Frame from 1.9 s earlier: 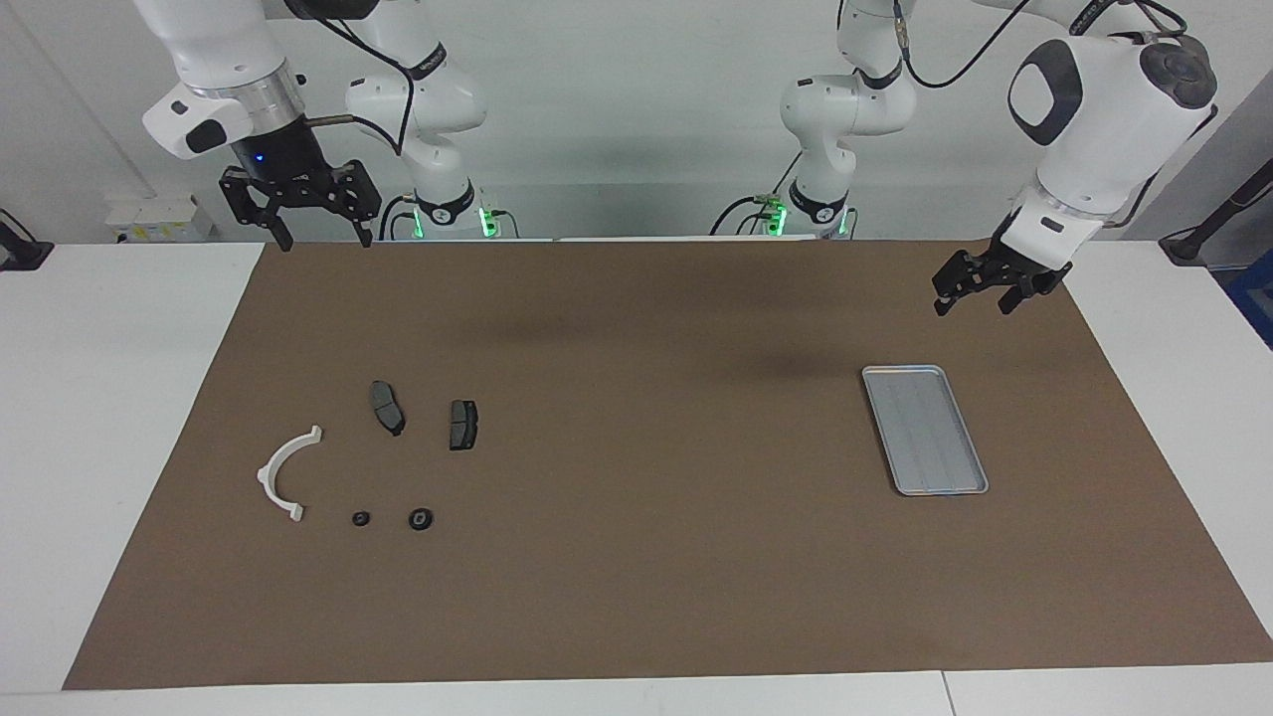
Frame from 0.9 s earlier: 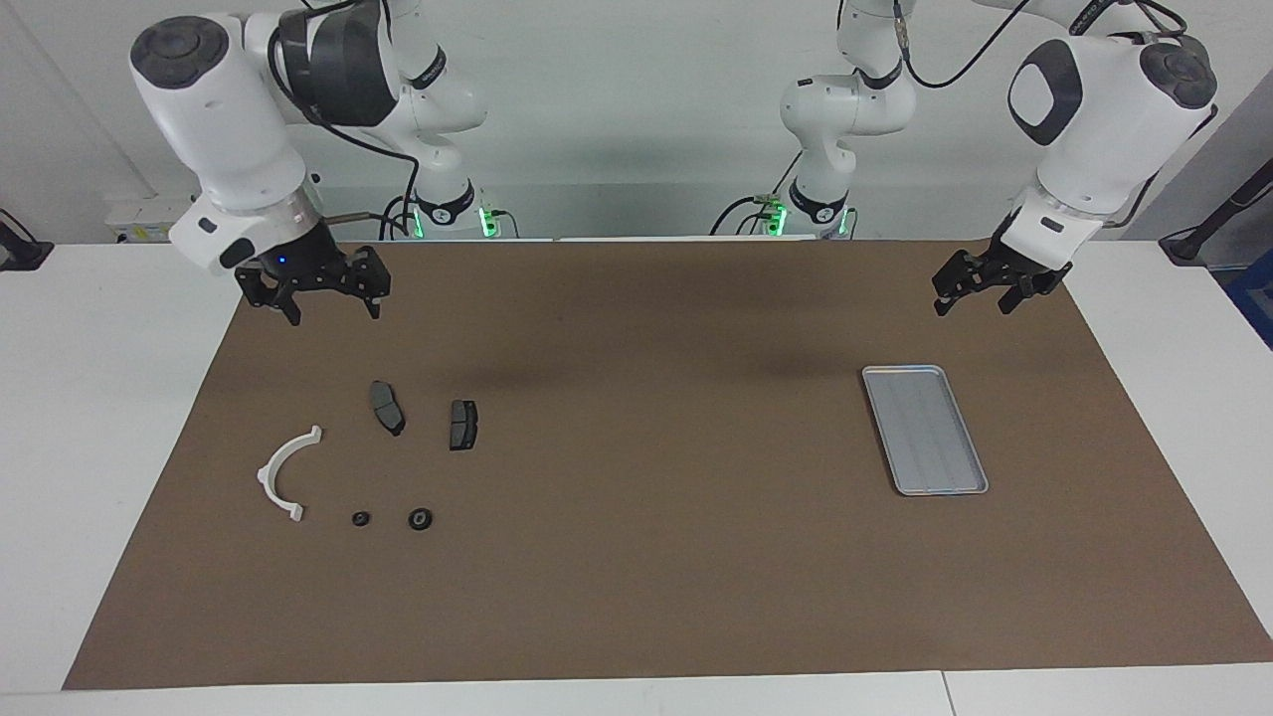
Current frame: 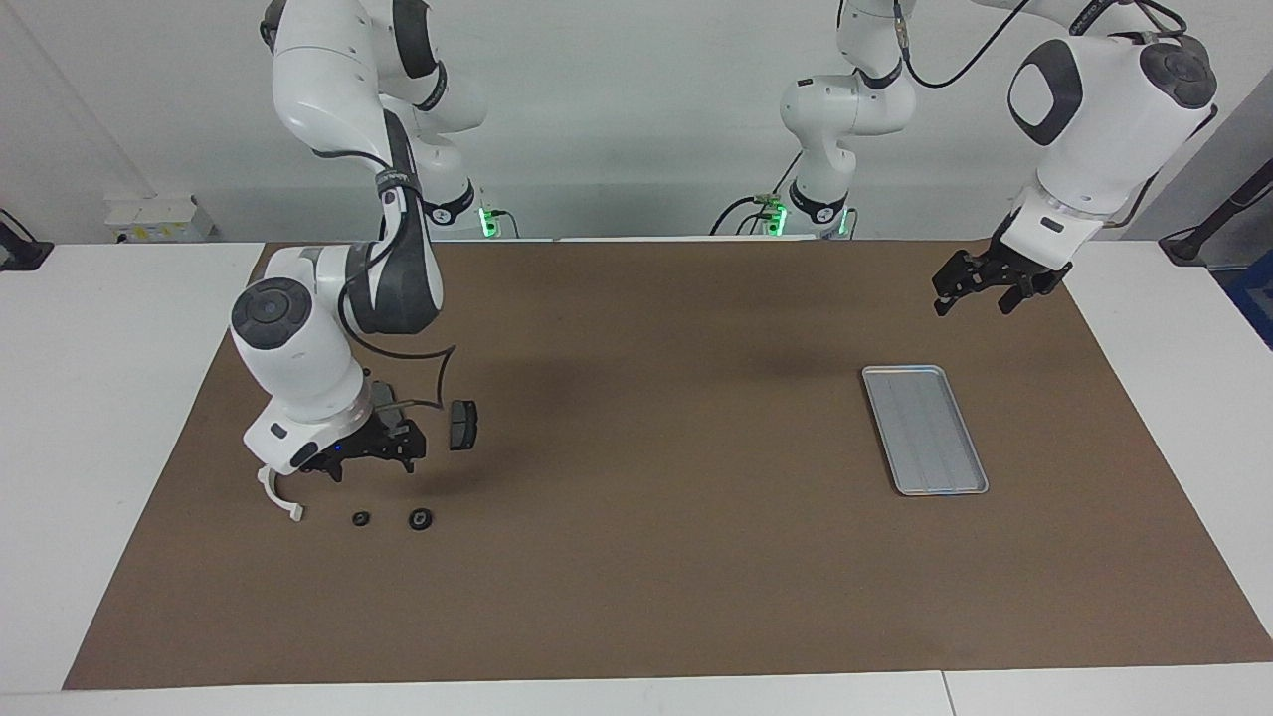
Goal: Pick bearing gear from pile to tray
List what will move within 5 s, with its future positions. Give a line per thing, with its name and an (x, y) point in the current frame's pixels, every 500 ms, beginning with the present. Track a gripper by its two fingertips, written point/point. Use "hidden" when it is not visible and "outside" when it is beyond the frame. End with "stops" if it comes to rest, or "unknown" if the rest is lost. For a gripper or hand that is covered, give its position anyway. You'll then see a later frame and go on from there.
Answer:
larger black bearing gear: (420, 519) (420, 519) (420, 519) (420, 519) (422, 520) (455, 511) (568, 467) (667, 433) (705, 425) stops
robot's left gripper: (944, 310)/(1003, 308) (944, 310)/(1003, 308) (944, 310)/(1003, 308) (944, 310)/(1003, 308) (944, 310)/(1003, 308) (943, 310)/(1003, 308) (944, 308)/(1004, 306) (947, 309)/(1006, 305) (949, 310)/(1007, 304) (950, 311)/(1008, 304) (923, 322)/(977, 309)
robot's right gripper: (342, 477)/(408, 469) (370, 510)/(432, 503) (386, 517)/(446, 511) (395, 523)/(441, 518) (409, 525)/(432, 522) (435, 517)/(458, 515) (563, 469)/(585, 473) (660, 430)/(680, 437) (699, 423)/(716, 431) (696, 425)/(717, 437) (630, 425)/(684, 448)

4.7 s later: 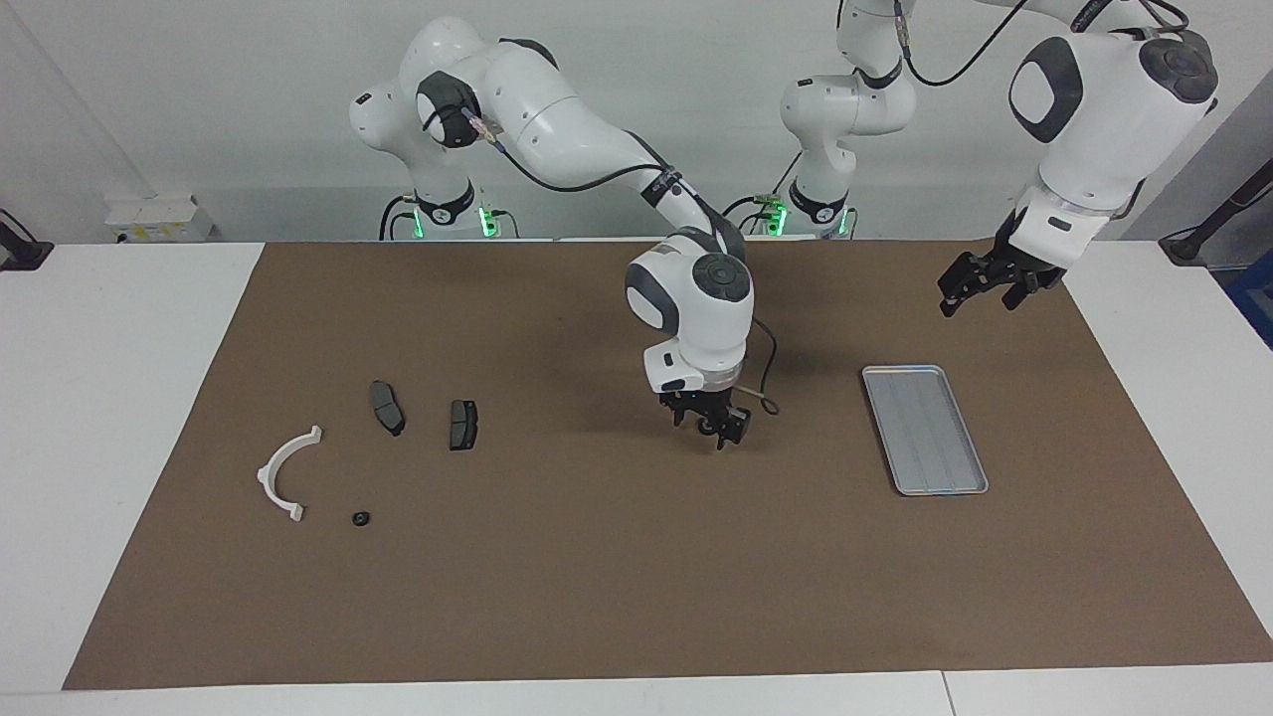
larger black bearing gear: (706, 426) (706, 426) (706, 426) (706, 426) (706, 426) (706, 426) (726, 419) (813, 391) (914, 386) (927, 393) (914, 397)
robot's left gripper: (950, 311)/(1008, 304) (856, 351)/(907, 331) (735, 422)/(777, 391) (704, 447)/(742, 417) (695, 440)/(729, 414) (695, 440)/(725, 418) (708, 430)/(721, 419) (816, 396)/(832, 385) (922, 398)/(938, 392) (931, 399)/(948, 395) (911, 402)/(928, 398)
robot's right gripper: (680, 426)/(719, 447) (547, 426)/(608, 441) (411, 462)/(478, 461) (345, 502)/(412, 497) (331, 527)/(395, 524) (323, 528)/(385, 525) (332, 527)/(388, 524) (336, 528)/(386, 525) (345, 526)/(379, 524) (344, 524)/(371, 523) (347, 522)/(367, 521)

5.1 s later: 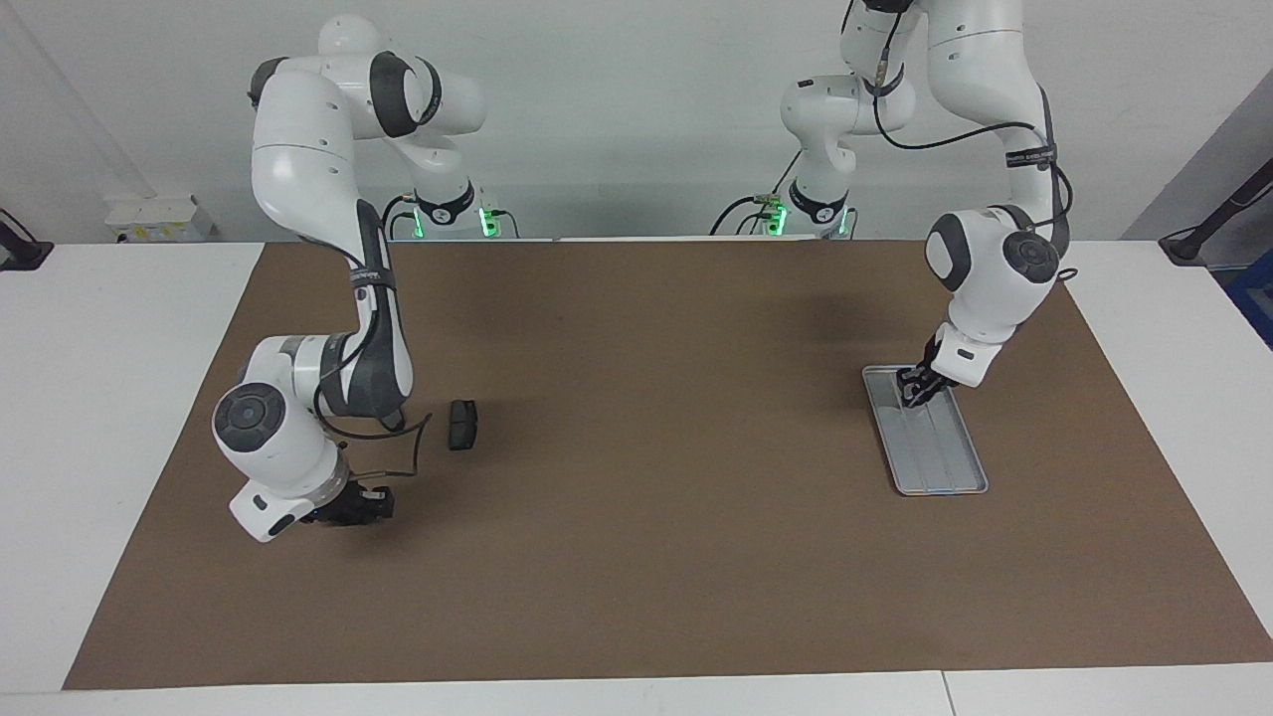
smaller black bearing gear: (360, 519) (404, 497) (556, 459) (673, 432) (697, 430) (694, 426) (694, 426) (694, 426) (694, 426) (694, 426) (746, 422)
robot's left gripper: (910, 403)/(926, 399) (906, 404)/(922, 400) (897, 404)/(942, 393) (901, 409)/(947, 395) (887, 413)/(933, 398) (880, 415)/(925, 398) (789, 425)/(830, 398) (679, 447)/(718, 418) (680, 445)/(716, 419) (693, 436)/(702, 429) (724, 432)/(733, 423)
robot's right gripper: (347, 522)/(367, 521) (388, 502)/(408, 501) (530, 457)/(549, 462) (649, 431)/(665, 439) (686, 429)/(701, 437) (672, 426)/(708, 447) (526, 423)/(589, 437) (343, 395)/(420, 390) (276, 285)/(358, 280) (285, 240)/(362, 236) (295, 258)/(369, 254)

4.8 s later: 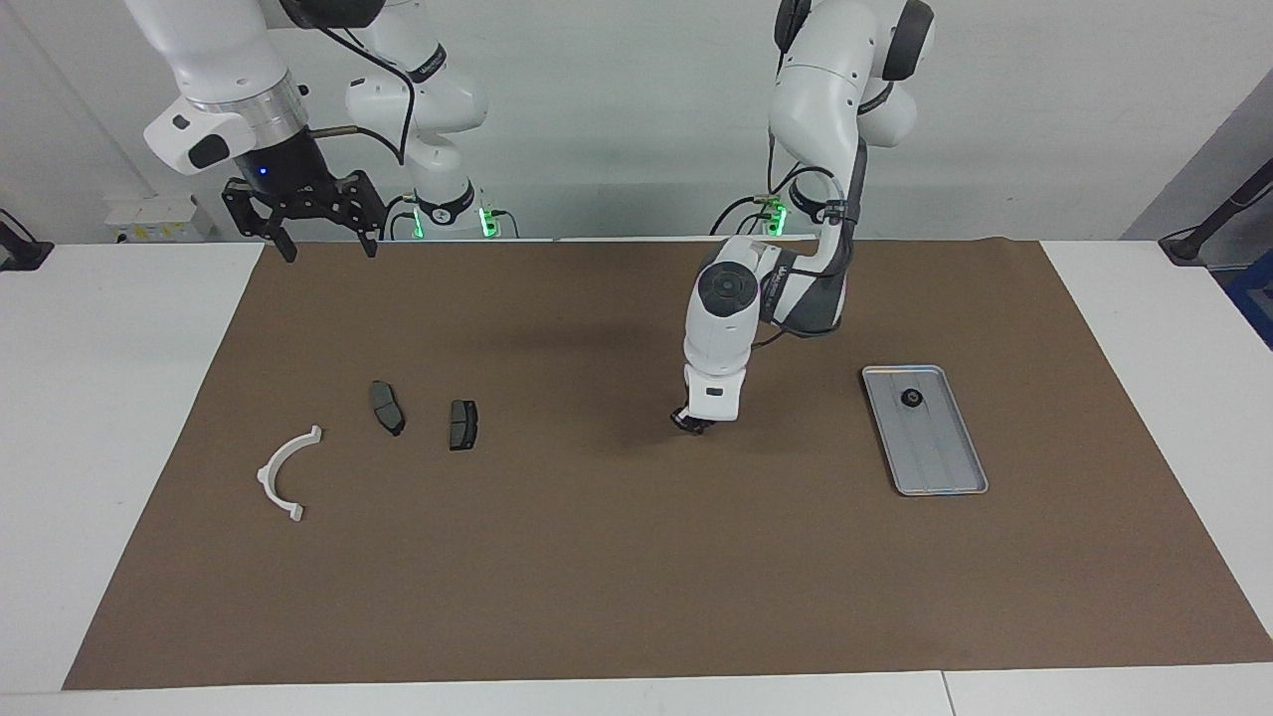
smaller black bearing gear: (694, 426) (825, 418) (928, 424) (929, 437) stops
robot's left gripper: (699, 432)/(708, 424) (829, 423)/(839, 416) (929, 429)/(940, 423) (931, 443)/(942, 437) (929, 447)/(939, 441) (924, 448)/(934, 443) (921, 447)/(957, 430) (952, 366)/(999, 345) (983, 305)/(1035, 286) (979, 302)/(1034, 288) (972, 293)/(1029, 280)
robot's right gripper: (295, 256)/(369, 252) (282, 241)/(357, 238) stops

